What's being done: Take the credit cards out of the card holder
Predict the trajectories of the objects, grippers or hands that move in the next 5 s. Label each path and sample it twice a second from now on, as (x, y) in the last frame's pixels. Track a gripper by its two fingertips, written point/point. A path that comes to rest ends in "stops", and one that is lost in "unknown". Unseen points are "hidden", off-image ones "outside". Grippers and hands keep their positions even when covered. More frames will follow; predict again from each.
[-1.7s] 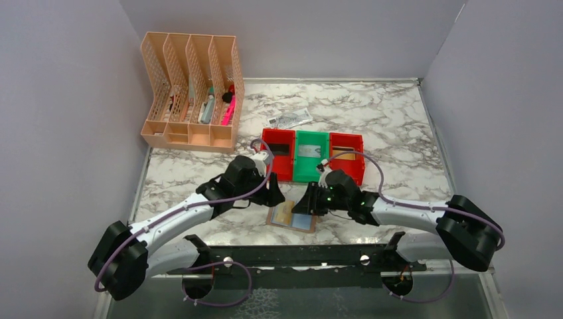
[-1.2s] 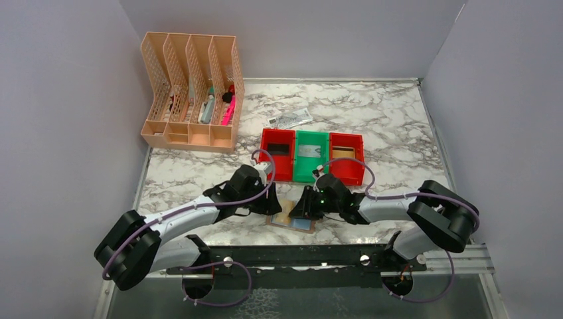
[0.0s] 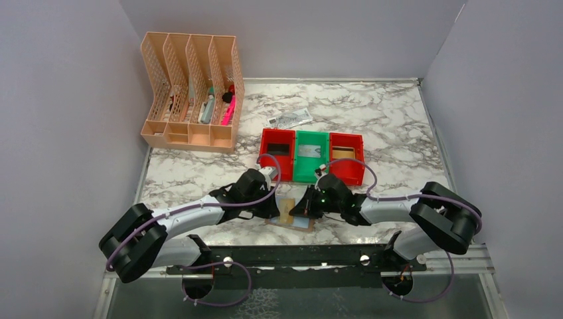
robot's left gripper: (277, 213)/(279, 213) (276, 212)/(279, 213) (276, 211)/(279, 212) (276, 211)/(279, 212) (276, 211)/(279, 212) (272, 210)/(278, 211) (281, 201)/(288, 202) (283, 211)/(285, 212) stops

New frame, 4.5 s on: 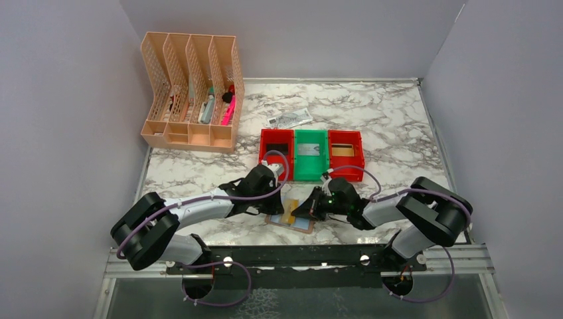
gold credit card: (292, 211) (295, 212) (294, 212) (295, 212) (311, 197) (338, 163) (339, 155) (329, 154) (327, 152) (327, 150) hidden
row of red and green bins: (311, 155) (311, 155) (311, 155) (311, 155) (311, 155) (311, 155) (311, 155) (302, 154) stops
robot's left gripper: (282, 211)/(284, 211) (282, 211)/(284, 211) (283, 211)/(284, 212) (280, 211)/(281, 211) (276, 205)/(280, 206) (261, 188)/(276, 193) (243, 177)/(262, 182) (235, 170)/(256, 175) stops
robot's right gripper: (293, 213)/(293, 213) (296, 214)/(298, 216) (295, 214)/(297, 215) (297, 210)/(297, 210) (313, 198)/(313, 198) (341, 162)/(341, 162) (342, 157)/(342, 157) (327, 156)/(327, 156) (332, 145)/(332, 145) (334, 143)/(334, 143) (333, 150)/(333, 150)

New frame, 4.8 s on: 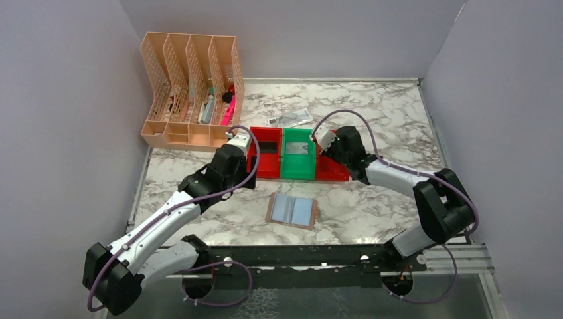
robot's left gripper: (234, 170)/(255, 175) (233, 170)/(254, 175) (233, 171)/(253, 175) (233, 171)/(253, 175) (233, 171)/(254, 175) (234, 171)/(254, 176) (234, 171)/(254, 176) (234, 171)/(254, 176) (234, 171)/(254, 176) (222, 169)/(248, 171) (208, 164)/(236, 162)
robot's right gripper: (334, 147)/(334, 147) (332, 148)/(332, 148) (330, 152)/(332, 147) (328, 144)/(332, 140) (327, 156)/(329, 156) (330, 162)/(332, 162) (328, 154)/(330, 155) (327, 153)/(331, 154) (323, 161)/(332, 162) (285, 205)/(296, 202) (270, 209)/(284, 205)

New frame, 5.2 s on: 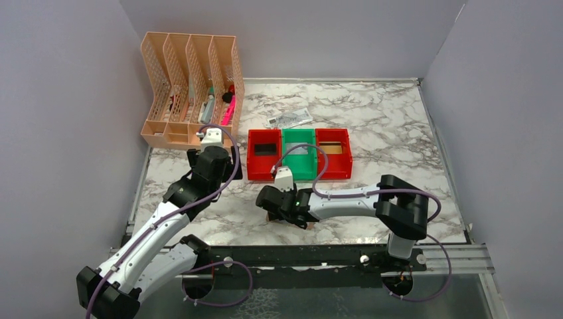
brown card holder: (292, 211) (292, 211) (293, 214) (294, 214) (295, 214) (295, 214) (295, 214) (295, 214) (305, 215) (316, 215) (325, 217)
robot's left gripper: (208, 165)/(236, 163) (209, 165)/(236, 164) (213, 167)/(240, 166) (242, 174)/(265, 177) (237, 168)/(261, 173) (220, 162)/(246, 164) (219, 164)/(245, 165) (219, 164)/(245, 165) (240, 169)/(263, 173) (279, 186)/(295, 193) (304, 201)/(319, 207)
robot's right gripper: (272, 210)/(286, 206) (281, 208)/(284, 207) (289, 210)/(291, 209) (307, 215)/(313, 216) (305, 209)/(315, 209) (282, 208)/(295, 206) (276, 217)/(292, 212) (282, 213)/(287, 212) (296, 212)/(300, 212) (305, 214)/(312, 215) (318, 217)/(326, 219)

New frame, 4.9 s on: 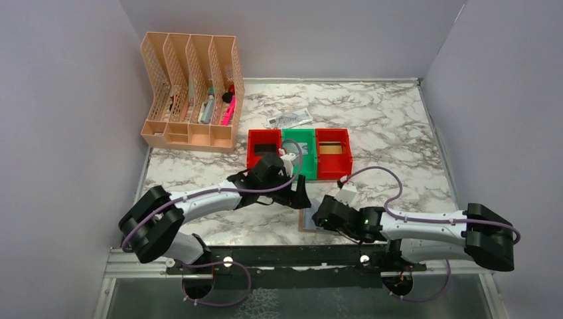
brown card holder: (323, 216) (332, 219) (334, 219) (311, 214) (302, 214) stops
robot's left gripper: (296, 200)/(311, 205) (321, 202)/(335, 208) (331, 211)/(333, 212) (310, 206)/(311, 206) (297, 201)/(303, 203) (312, 207)/(320, 209) (304, 198)/(316, 201) (258, 180)/(277, 179) (241, 184)/(263, 179) (241, 183)/(263, 179) (249, 185)/(271, 182)
robot's right gripper: (314, 216)/(322, 218) (324, 218)/(333, 221) (325, 218)/(335, 221) (307, 211)/(323, 212) (316, 201)/(325, 202) (326, 201)/(333, 203) (313, 202)/(318, 203) (292, 212)/(301, 211) (280, 215)/(295, 211) (284, 215)/(293, 213) (290, 213)/(290, 213)

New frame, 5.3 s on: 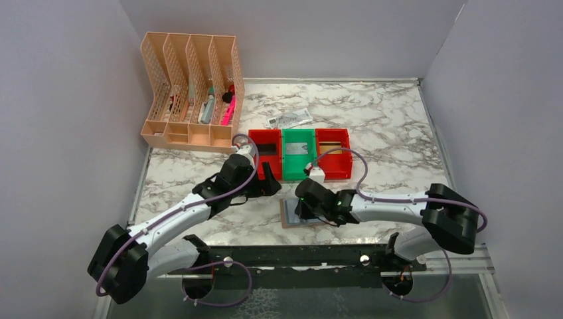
robot's left gripper: (261, 188)/(281, 186) (279, 197)/(295, 196) (293, 204)/(301, 203) (296, 203)/(301, 202) (309, 208)/(314, 208) (309, 209)/(317, 210) (289, 195)/(302, 196) (294, 199)/(306, 200) (298, 206)/(308, 206) (298, 209)/(306, 209) (302, 212)/(306, 212)
robot's right gripper: (296, 211)/(296, 211) (297, 212)/(297, 212) (297, 212)/(297, 212) (296, 209)/(303, 209) (320, 203)/(329, 205) (328, 200)/(336, 202) (315, 207)/(321, 208) (317, 215)/(320, 215) stops

